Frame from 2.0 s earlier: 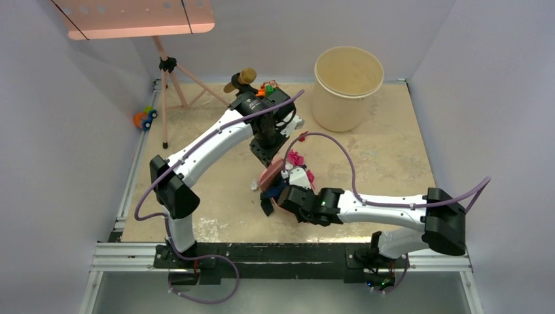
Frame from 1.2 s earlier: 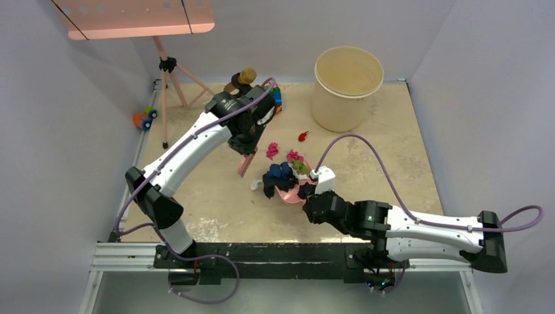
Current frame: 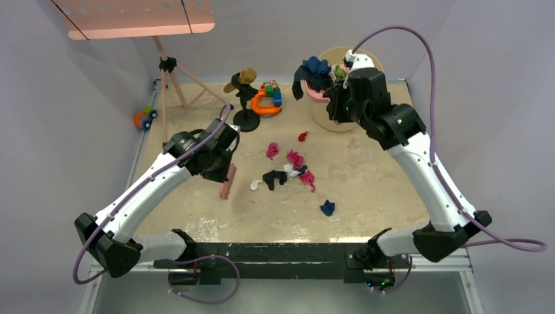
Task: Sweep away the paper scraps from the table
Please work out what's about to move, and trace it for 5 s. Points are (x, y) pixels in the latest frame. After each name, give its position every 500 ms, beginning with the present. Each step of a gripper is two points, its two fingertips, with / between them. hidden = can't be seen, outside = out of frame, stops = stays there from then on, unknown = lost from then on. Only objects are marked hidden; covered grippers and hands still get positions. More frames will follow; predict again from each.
pink hand brush: (225, 179) (224, 183) (226, 184) (226, 184) (226, 184) (228, 183) (257, 172) (297, 144) (299, 128) (296, 144) (300, 165)
pink dustpan: (324, 87) (334, 74) (335, 71) (341, 71) (345, 76) (348, 73) (344, 74) (352, 114) (359, 131) (360, 136) (360, 140)
long black paper scrap: (305, 80) (320, 54) (327, 55) (336, 56) (347, 65) hidden hidden hidden hidden hidden hidden
large blue paper scrap: (317, 67) (335, 48) (340, 56) hidden hidden hidden hidden hidden hidden hidden hidden
green paper scrap: (340, 73) (350, 59) hidden hidden hidden hidden hidden hidden hidden hidden hidden
red paper scrap: (303, 136) (303, 136) (303, 136) (303, 136) (303, 136) (303, 136) (303, 136) hidden (303, 136) (292, 145) (272, 162)
magenta paper scrap: (272, 150) (272, 150) (272, 150) (272, 150) (272, 150) (272, 150) (272, 150) (272, 150) (272, 150) (266, 153) (256, 157)
robot's left gripper: (221, 179)/(223, 179) (219, 183)/(220, 183) (220, 185)/(222, 185) (221, 184)/(222, 185) (222, 185)/(223, 185) (223, 184)/(224, 184) (247, 173)/(248, 173) (289, 143)/(290, 143) (294, 122)/(295, 122) (266, 146)/(267, 145) (277, 161)/(278, 161)
robot's right gripper: (331, 107)/(338, 107) (341, 82)/(345, 85) (337, 91)/(338, 95) (342, 78)/(342, 83) (344, 88)/(345, 94) (348, 82)/(349, 88) (348, 92)/(352, 94) (354, 142)/(359, 142) (359, 155)/(365, 155) (361, 160)/(367, 160) (361, 163)/(366, 163)

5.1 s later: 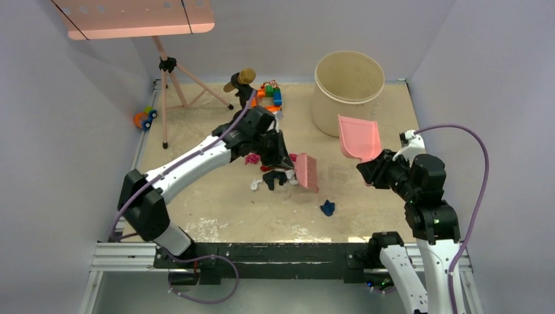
pink hand brush: (302, 171) (312, 179) (299, 170) (290, 160) (296, 153) (285, 157) (272, 152) (241, 145) (223, 138) (232, 138) (239, 140)
pink dustpan: (360, 141) (358, 144) (356, 145) (355, 146) (353, 148) (348, 152) (339, 154) (314, 173) (296, 192) (290, 204) (286, 205)
red paper scrap: (266, 167) (264, 166) (259, 165) (256, 163) stops
magenta paper scrap: (292, 158) hidden hidden (284, 153) (284, 154) (276, 154) stops
magenta paper scrap: (307, 179) (303, 178) (296, 176) (290, 174) (290, 174) (282, 175) stops
white paper scrap: (291, 176) (289, 176) (282, 171) (277, 167) (277, 165) (272, 165) stops
black paper scrap: (275, 179) (272, 177) (268, 174) (265, 172) (265, 172) (261, 173) stops
navy paper scrap: (328, 208) (315, 202) (295, 193) (277, 185) stops
robot's left gripper: (291, 167)/(292, 167) (310, 190)/(311, 190) (282, 173)/(283, 174) (285, 157)/(286, 157) (293, 147)/(295, 147) (278, 155)/(279, 155) (265, 150)/(266, 149) (226, 139)/(228, 139) (225, 131)/(226, 131) (236, 127)/(237, 127) (244, 134)/(245, 135)
robot's right gripper: (360, 165)/(365, 165) (357, 167)/(362, 168) (356, 168)/(361, 168) (356, 168)/(361, 168) (355, 169)/(361, 169) (351, 173)/(356, 173) (343, 174)/(348, 174) (320, 187)/(325, 186) (311, 208)/(316, 205) (306, 220)/(311, 216) (300, 214)/(304, 210)

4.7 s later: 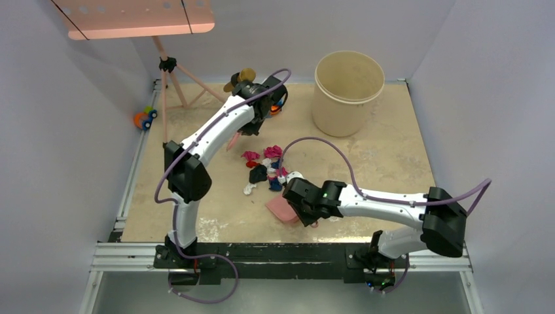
pink hand brush: (236, 138) (242, 141) (250, 145) (259, 151) (276, 160) (276, 160) (269, 148) (248, 138) (232, 138) (228, 148) (230, 154)
pink dustpan: (287, 209) (284, 200) (284, 198) (284, 197) (285, 194) (287, 189) (288, 182) (291, 167) (296, 122) (323, 80) (344, 74)
red paper scrap: (251, 164) (251, 164) (251, 164) (253, 167) (266, 184) (270, 183) (268, 176) (271, 161) (277, 113) (309, 68) (341, 56)
magenta paper scrap: (251, 156) (251, 156) (251, 156) (257, 161) (273, 179) (277, 182) (278, 175) (280, 159) (287, 112) (318, 69) (346, 60)
magenta paper scrap: (273, 153) (273, 153) (273, 153) (276, 154) hidden (310, 150) (305, 148) stops
magenta paper scrap: (282, 174) (280, 174) (280, 174) (281, 175) hidden hidden hidden (306, 157) (314, 113) (334, 81) (355, 75)
white paper scrap: (268, 166) (270, 166) (270, 166) (271, 166) (283, 178) (288, 180) (289, 175) (293, 161) (300, 116) (328, 75) (350, 69)
black paper scrap: (258, 174) (258, 174) (258, 174) (259, 175) (267, 192) (269, 194) (269, 190) (271, 176) (276, 131) (305, 85) (329, 66)
navy paper scrap: (275, 185) (275, 184) (275, 183) (275, 184) (281, 195) (287, 192) (289, 186) (293, 173) (298, 130) (325, 86) (345, 71)
small navy paper scrap: (277, 164) (277, 163) (277, 162) (278, 164) hidden hidden (294, 157) (297, 142) (309, 98) (338, 65) (357, 68)
robot's left gripper: (240, 131)/(241, 132) (246, 134)/(247, 135) (255, 139)/(256, 139) (266, 147)/(266, 147) (276, 156)/(277, 157) (274, 157)/(275, 157) (263, 139)/(264, 139) (241, 132)/(242, 132) (228, 138)/(229, 138) (222, 148)/(224, 148) (224, 154)/(225, 155)
robot's right gripper: (304, 219)/(309, 216) (302, 209)/(306, 205) (301, 204)/(306, 199) (301, 203)/(306, 199) (301, 203)/(306, 199) (302, 200)/(307, 197) (302, 197)/(307, 194) (306, 192)/(312, 188) (309, 143)/(316, 141) (332, 100)/(339, 99) (347, 89)/(352, 92)

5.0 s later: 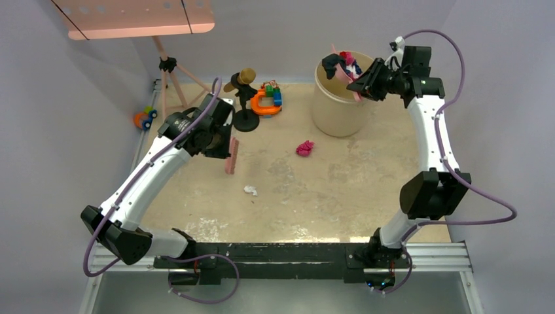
pink hand brush: (230, 154) (232, 155) (233, 156) (234, 156) (237, 156) (238, 156) (270, 153) (301, 148) (306, 147) (263, 167) (226, 183)
pink dustpan: (346, 74) (349, 82) (357, 80) (346, 78) (343, 68) (346, 77) (339, 87) (335, 101) (345, 127) (342, 140) (317, 157)
red paper scrap: (343, 56) hidden hidden hidden hidden hidden hidden hidden (339, 98) stops
magenta paper scrap: (349, 59) hidden hidden hidden hidden hidden hidden hidden hidden (349, 100) (349, 100)
magenta paper scrap: (304, 148) (304, 148) (304, 148) (304, 148) (304, 148) (304, 148) hidden hidden (294, 156) (262, 179) (256, 184)
white paper scrap: (352, 69) (359, 79) hidden hidden hidden hidden hidden hidden hidden hidden hidden
black paper scrap: (331, 64) (340, 72) hidden hidden hidden hidden hidden hidden hidden hidden hidden
robot's left gripper: (224, 155)/(226, 155) (227, 155)/(228, 155) (228, 155)/(229, 155) (229, 155)/(231, 156) (231, 155)/(233, 155) (232, 155)/(234, 155) (242, 158)/(243, 158) (293, 145)/(294, 145) (301, 137)/(302, 137) (257, 161)/(258, 161) (216, 185)/(217, 185)
robot's right gripper: (348, 88)/(352, 91) (353, 94)/(357, 99) (360, 93)/(364, 97) (348, 89)/(350, 94) (345, 82)/(345, 87) (345, 95)/(344, 100) (349, 75)/(349, 78) (338, 131)/(343, 131) (351, 151)/(356, 151) (346, 162)/(351, 162) (325, 177)/(330, 176)

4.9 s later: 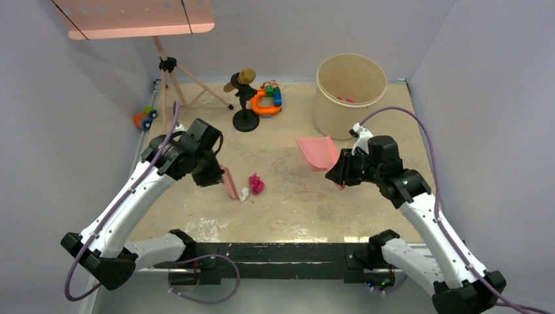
pink hand brush: (227, 181) (214, 200) (230, 197) (240, 179) (240, 164) (245, 161) (258, 168) (260, 164) (238, 151) (221, 158) (218, 166)
pink dustpan: (319, 155) (298, 170) (286, 195) (284, 212) (279, 209) (275, 202) (272, 198) (277, 192) (280, 184) (287, 150) (305, 99)
magenta paper scrap: (256, 184) (256, 184) (256, 184) (261, 181) (263, 180) (262, 180) (267, 184) (281, 181) (288, 177) (297, 145) (316, 98)
small white paper scrap: (245, 193) (245, 193) (245, 193) (251, 184) (253, 181) (253, 181) (260, 186) (273, 186) (279, 183) (289, 153) (309, 105)
robot's left gripper: (220, 181)/(221, 180) (205, 196)/(207, 195) (225, 190)/(227, 190) (242, 171)/(243, 171) (232, 160)/(233, 160) (247, 148)/(248, 149) (255, 161)/(256, 161) (256, 159)/(257, 159) (236, 145)/(237, 145) (209, 168)/(210, 168) (212, 170)/(213, 169)
robot's right gripper: (328, 175)/(333, 174) (310, 188)/(315, 185) (306, 203)/(310, 198) (302, 220)/(306, 215) (299, 216)/(303, 212) (293, 207)/(297, 203) (291, 204)/(295, 200) (293, 202)/(297, 198) (297, 201)/(302, 197) (298, 183)/(303, 180) (309, 118)/(315, 118)

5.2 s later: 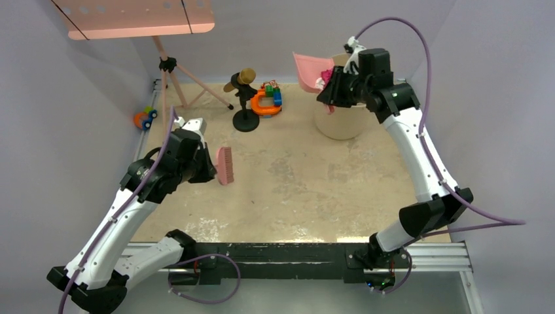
pink hand brush: (221, 166) (227, 170) (232, 174) (240, 172) (250, 168) (261, 162) (265, 163) (268, 166) (271, 171) stops
pink dustpan: (316, 75) (340, 68) (349, 63) (328, 73) (305, 95) (315, 162) (315, 172) (316, 173) (318, 172) stops
magenta paper scrap: (327, 76) (345, 76) hidden hidden hidden hidden hidden hidden hidden hidden hidden
small white paper scrap: (320, 82) (340, 82) hidden hidden hidden hidden hidden hidden hidden hidden hidden
robot's left gripper: (213, 171)/(215, 171) (219, 176)/(220, 176) (223, 177)/(224, 177) (229, 177)/(230, 177) (239, 172)/(240, 171) (251, 164)/(252, 164) (256, 164)/(257, 164) (259, 162)/(260, 162) (231, 156)/(255, 154) (207, 172)/(230, 171) (218, 180)/(239, 180)
robot's right gripper: (320, 98)/(326, 99) (342, 88)/(342, 92) (348, 84)/(345, 88) (347, 85)/(345, 88) (306, 131)/(309, 130) (323, 178)/(329, 178) (320, 178)/(336, 177) (320, 173)/(339, 172) (323, 169)/(343, 168) (349, 154)/(369, 153) (352, 162)/(371, 163)

